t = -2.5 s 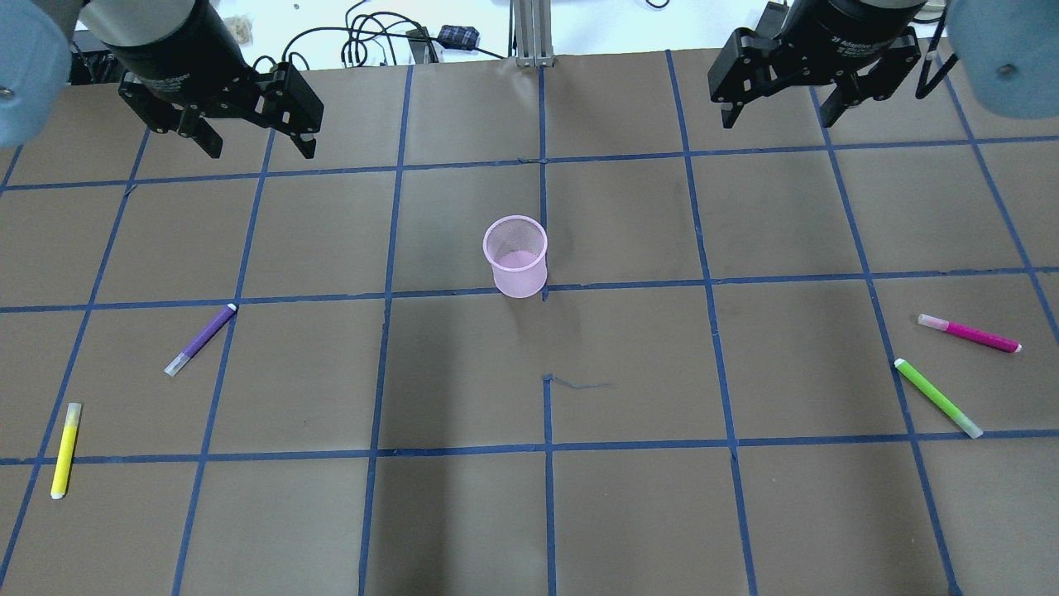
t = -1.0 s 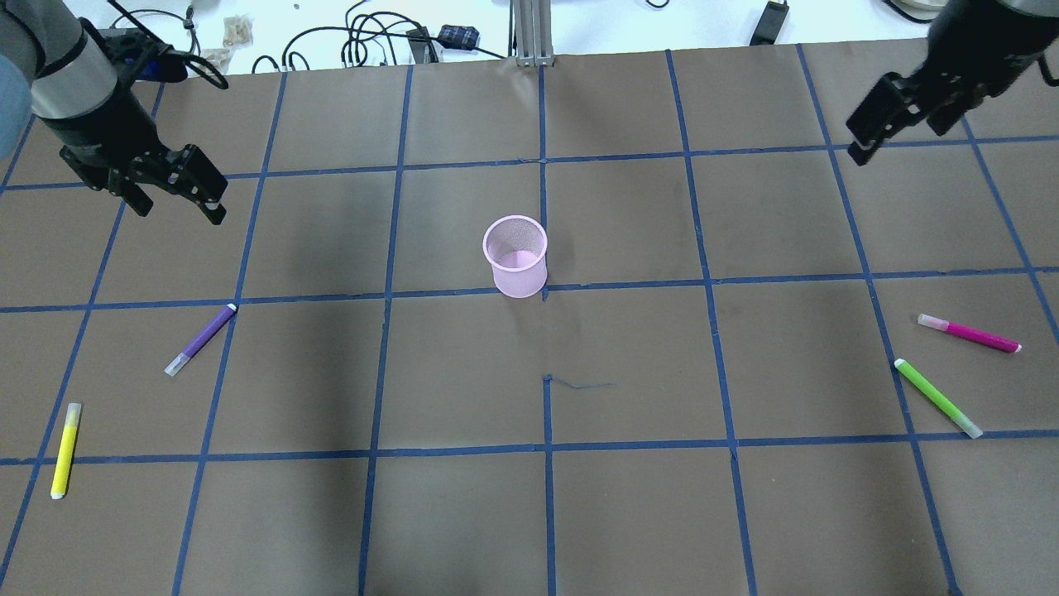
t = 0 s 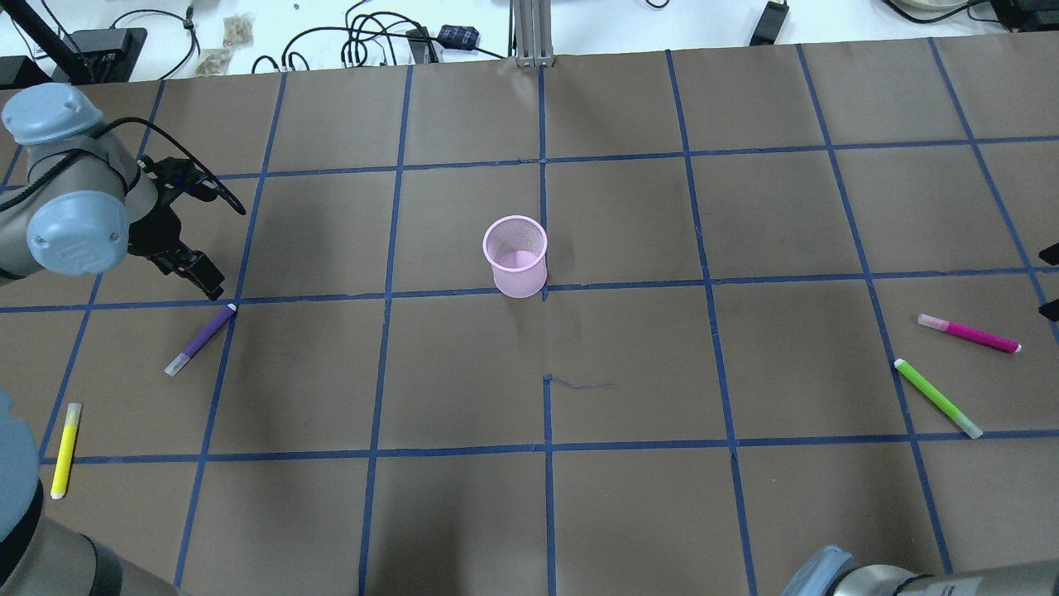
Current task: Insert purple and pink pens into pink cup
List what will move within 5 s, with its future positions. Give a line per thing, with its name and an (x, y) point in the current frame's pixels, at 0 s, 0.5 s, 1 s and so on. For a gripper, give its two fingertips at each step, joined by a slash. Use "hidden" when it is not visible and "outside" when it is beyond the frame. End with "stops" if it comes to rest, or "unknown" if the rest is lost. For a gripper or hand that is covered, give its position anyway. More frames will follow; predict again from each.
purple pen: (202, 339) (202, 339) (201, 339) (193, 335) (187, 323) (189, 315) (190, 307) (192, 301) (194, 298) (199, 297) (203, 297)
pink pen: (970, 334) (970, 334) (970, 334) (970, 334) (970, 335) (970, 335) (971, 336) (987, 313) (957, 246) (829, 201) (708, 198)
robot's left gripper: (175, 273)/(218, 296) (197, 286)/(235, 313) (207, 288)/(238, 315) (222, 301)/(228, 307) (214, 288)/(221, 294) (214, 273)/(221, 278) (218, 269)/(225, 274) (218, 263)/(226, 268) (221, 261)/(228, 266) (224, 258)/(231, 263) (232, 259)/(240, 264)
robot's right gripper: (1043, 310)/(1044, 259) (1040, 338)/(1029, 284) (1016, 348)/(1004, 294) (1001, 354)/(989, 301) (993, 350)/(984, 312) (986, 343)/(981, 322) (983, 340)/(981, 329) (1007, 319)/(1005, 308) (995, 249)/(992, 237) (858, 197)/(856, 183) (685, 196)/(683, 182)

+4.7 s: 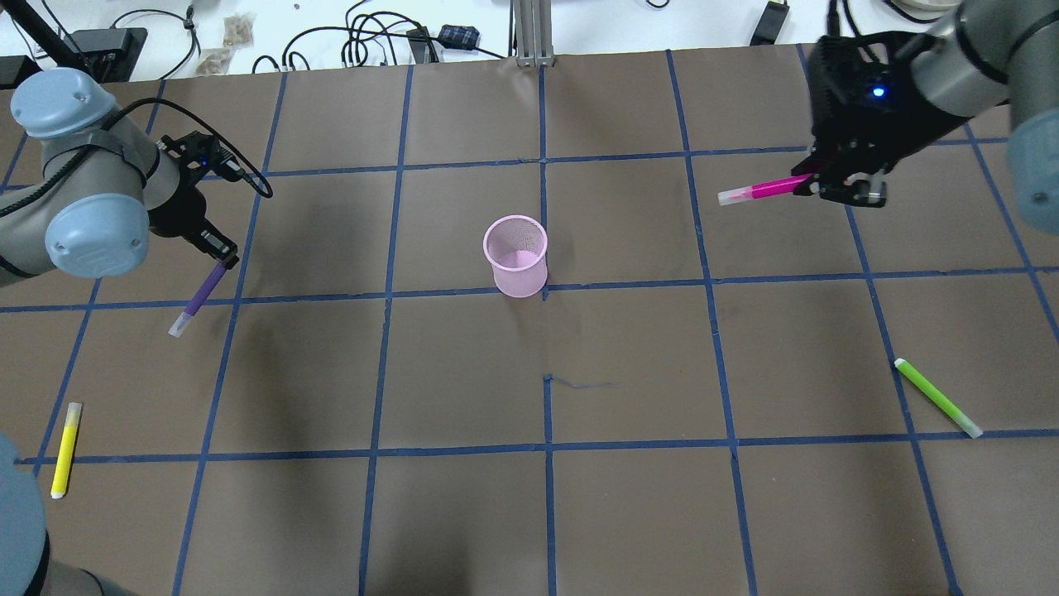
purple pen: (200, 296) (204, 297) (208, 298) (212, 297) (222, 290) (273, 261) (337, 227) (437, 182) (481, 167) (478, 176) (495, 198)
pink pen: (773, 189) (672, 203) (572, 217) (523, 230) (520, 242) stops
robot's left gripper: (226, 259)/(234, 264) (233, 258)/(241, 263) (235, 258)/(243, 263) (236, 258)/(244, 263) (242, 255)/(250, 260) (261, 237)/(268, 242) (359, 179)/(366, 183) (441, 130)/(451, 131) (468, 117)/(479, 116) (460, 119)/(471, 118) (477, 144)/(488, 143)
robot's right gripper: (796, 191)/(795, 176) (633, 205)/(630, 191) (549, 225)/(544, 213) (536, 227)/(530, 216) (533, 240)/(521, 217) (544, 230)/(516, 173) (621, 175)/(607, 103) (720, 170)/(734, 97) (712, 169)/(777, 127) (694, 175)/(779, 170) (686, 176)/(773, 177)

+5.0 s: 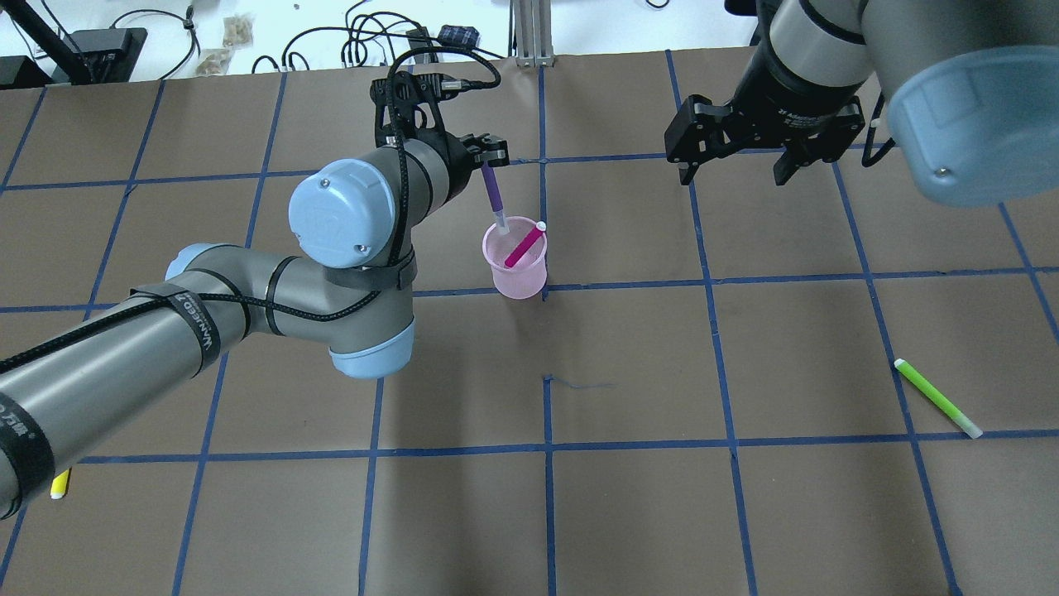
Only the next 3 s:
purple pen: (495, 195) (503, 229) (511, 260) (525, 258) stops
robot's left gripper: (476, 141)/(487, 140) (487, 167)/(498, 166) (484, 180)/(519, 178) (465, 164)/(526, 155) (378, 138)/(448, 127) (228, 156)/(311, 159) (222, 171)/(306, 176)

